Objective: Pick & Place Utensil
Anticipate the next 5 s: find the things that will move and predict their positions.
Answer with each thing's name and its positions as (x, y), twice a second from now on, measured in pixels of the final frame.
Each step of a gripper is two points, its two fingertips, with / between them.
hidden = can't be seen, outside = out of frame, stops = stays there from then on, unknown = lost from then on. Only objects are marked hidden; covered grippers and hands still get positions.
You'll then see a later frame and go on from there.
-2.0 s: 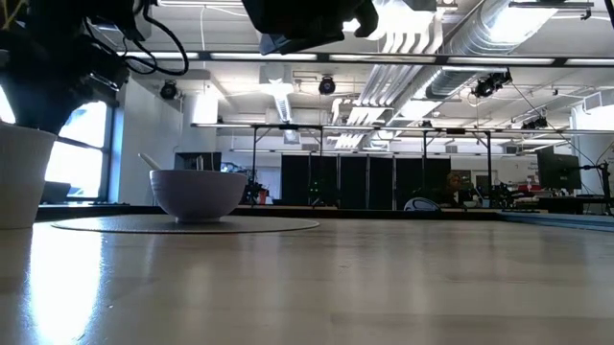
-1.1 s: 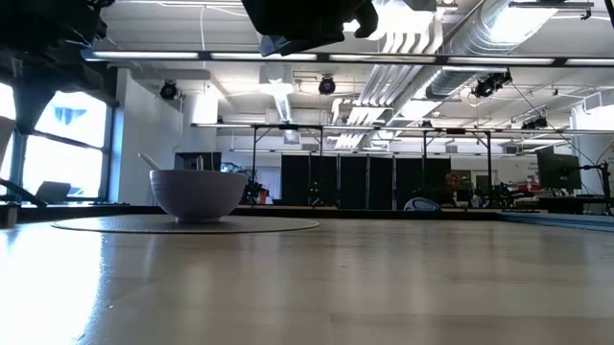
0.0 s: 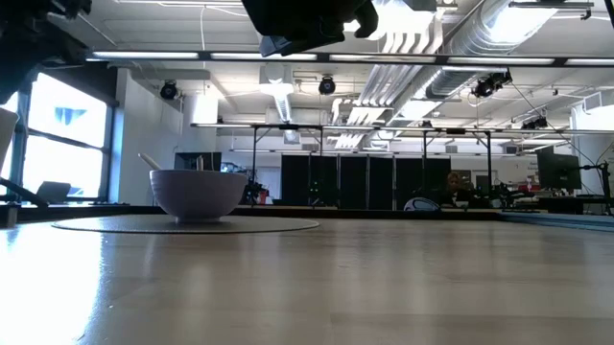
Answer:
white ribbed cup: (1, 165) (1, 165) (1, 165) (1, 165) (1, 165) (8, 170) (12, 165) (63, 116) (196, 105) (307, 150) (324, 176)
robot's left gripper: outside outside outside outside outside (30, 176)/outside (40, 158)/outside (116, 121)/(57, 111) (231, 117)/(203, 99) (322, 159)/(321, 151) (338, 165)/(341, 156)
robot's right gripper: (263, 52)/(280, 52) (264, 52)/(281, 52) (264, 51)/(281, 52) (264, 51)/(281, 52) (264, 51)/(281, 52) (258, 52)/(275, 54) (257, 52)/(274, 54) (245, 64)/(261, 68) (351, 129)/(361, 131) (498, 160)/(503, 157) (429, 178)/(435, 179)

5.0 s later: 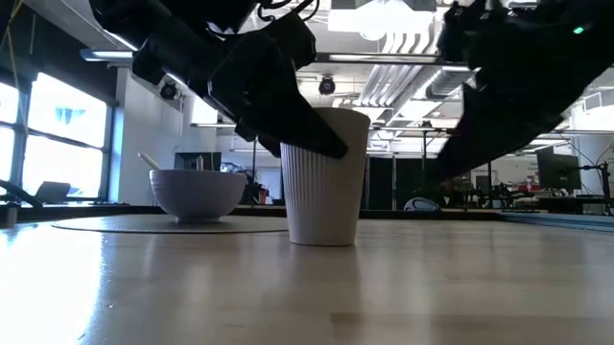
white ribbed cup: (324, 176) (320, 134) (314, 142) (298, 172) (293, 176) (287, 175) (279, 175) (284, 165) (306, 138) (299, 159) (290, 185)
robot's left gripper: (338, 165)/(341, 156) (334, 131)/(334, 105) (331, 133)/(329, 108) (312, 160)/(306, 146) (302, 195)/(291, 194) (277, 216)/(260, 227) (271, 218)/(257, 233) (245, 188)/(226, 200) (145, 173)/(80, 197) (99, 172)/outside (99, 172)/outside
robot's right gripper: (429, 178)/(435, 179) (371, 165)/(393, 182) (360, 168)/(382, 179) (337, 136)/(357, 154) (318, 130)/(335, 148) (286, 155)/(304, 170) (256, 128)/(274, 149) (266, 91)/(283, 122) (287, 94)/(312, 111) (286, 138)/(309, 149) (271, 170)/(296, 173)

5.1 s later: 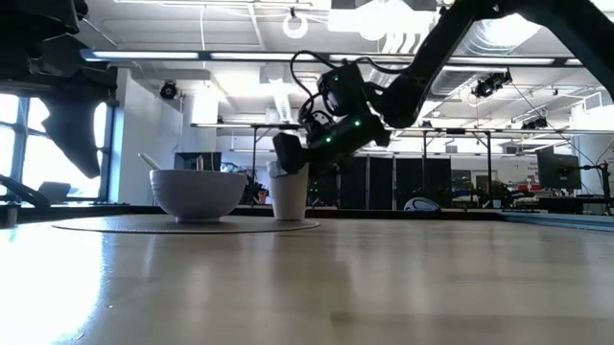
robot's left gripper: (99, 172)/outside (98, 172)/outside (94, 174)/outside (95, 174)/outside (99, 171)/outside (100, 171)/outside (101, 170)/outside (104, 154)/outside (93, 153)/outside stops
robot's right gripper: (270, 172)/(296, 175) (270, 171)/(299, 175) (272, 185)/(300, 189) (295, 196)/(322, 197) (295, 183)/(313, 184) (292, 191)/(307, 192) (291, 187)/(306, 188) (330, 183)/(345, 184) (473, 130)/(492, 139) outside outside

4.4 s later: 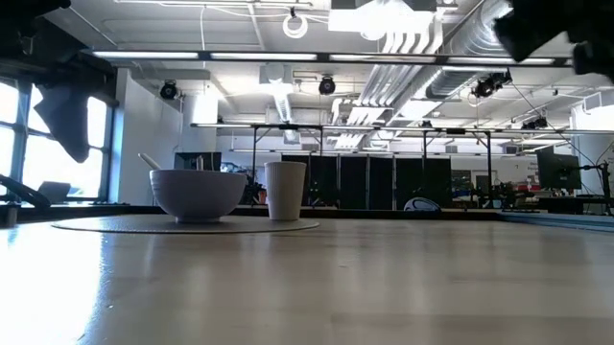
yellow straw: hidden hidden hidden hidden hidden hidden hidden (350, 136) (232, 65) (278, 83) (290, 129)
robot's left gripper: (89, 155)/outside (89, 155)/outside (89, 155)/outside (89, 155)/outside (89, 155)/outside (89, 155)/outside (89, 155)/outside (43, 155)/outside (14, 68)/outside (4, 40)/outside (7, 40)/outside
robot's right gripper: outside outside outside outside outside outside outside (333, 135)/(333, 135) (225, 39)/(225, 39) (279, 84)/(279, 84) (283, 109)/(287, 110)

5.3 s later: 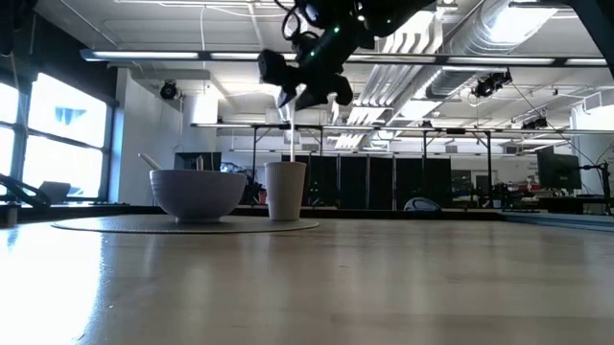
robot's left gripper: (4, 40)/outside outside outside outside outside outside (164, 42)/(93, 2) (164, 40)/(113, 3) (175, 77)/(153, 56) (168, 75)/(145, 56) (167, 86)/(141, 71)
robot's right gripper: (279, 107)/(291, 110) (330, 46)/(340, 52) (371, 81)/(374, 88) (438, 26)/(435, 37) (453, 63)/(449, 71) (482, 53)/(475, 60) (482, 58)/(476, 65) stops

